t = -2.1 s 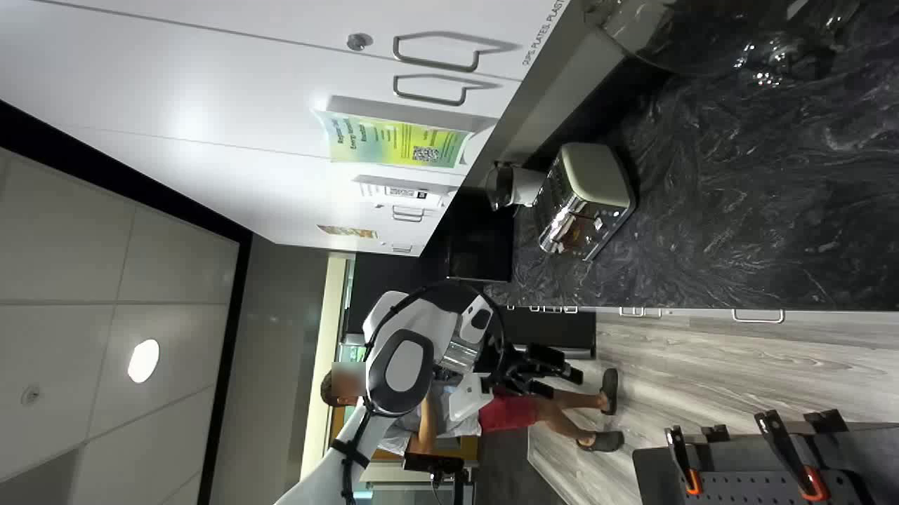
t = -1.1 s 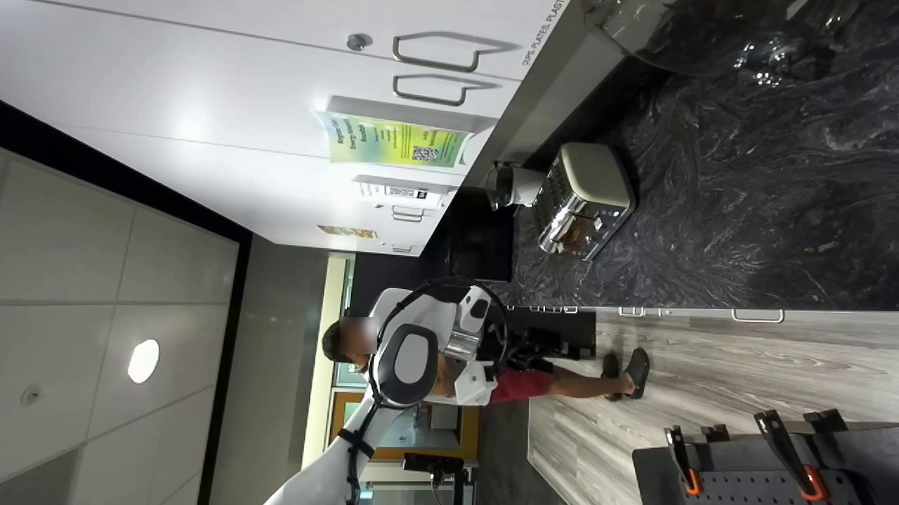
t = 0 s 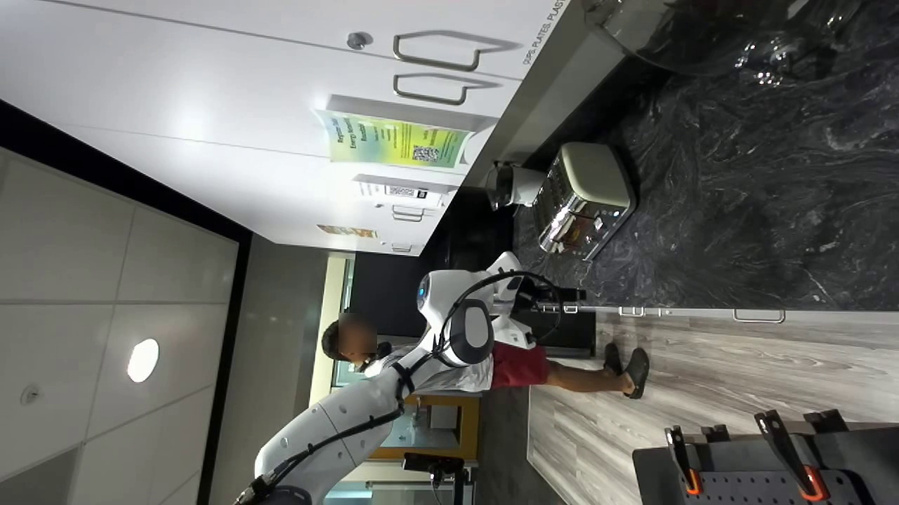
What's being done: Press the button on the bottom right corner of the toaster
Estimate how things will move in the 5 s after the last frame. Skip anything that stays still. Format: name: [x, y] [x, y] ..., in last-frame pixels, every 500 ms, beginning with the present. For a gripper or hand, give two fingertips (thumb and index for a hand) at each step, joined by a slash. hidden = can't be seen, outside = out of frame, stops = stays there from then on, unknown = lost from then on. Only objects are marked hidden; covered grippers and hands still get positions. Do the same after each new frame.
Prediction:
human hand on the right: outside outside [440, 292]/[442, 283] [442, 311]/[449, 305] [466, 283]/[475, 280] [467, 284]/[475, 281] [468, 285]/[475, 282] [467, 284]/[474, 282] [457, 286]/[463, 282] [435, 283]/[434, 276] [431, 271]/[426, 262]
gripper: [582, 294]/[556, 293] [582, 292]/[555, 289] [585, 279]/[565, 271] [588, 264]/[584, 263] [592, 258]/[591, 257] [596, 254]/[595, 254] [610, 237]/[610, 237] [609, 222]/[608, 222] [619, 218]/[618, 218] stops

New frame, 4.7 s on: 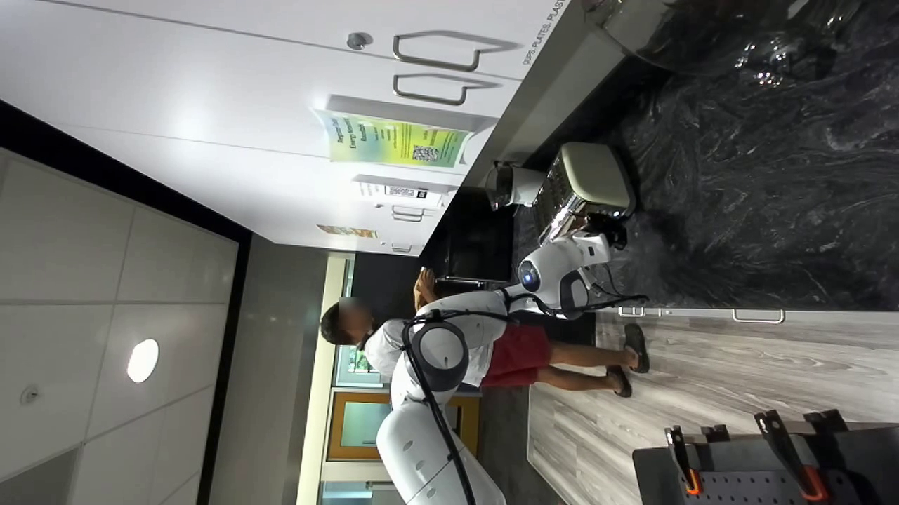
human hand on the right: [430, 275]/[424, 267] [433, 267]/[427, 257] outside outside outside [434, 284]/[434, 276] [435, 282]/[436, 275] [434, 271]/[431, 263] [429, 267]/[424, 259] [416, 292]/[412, 286] outside

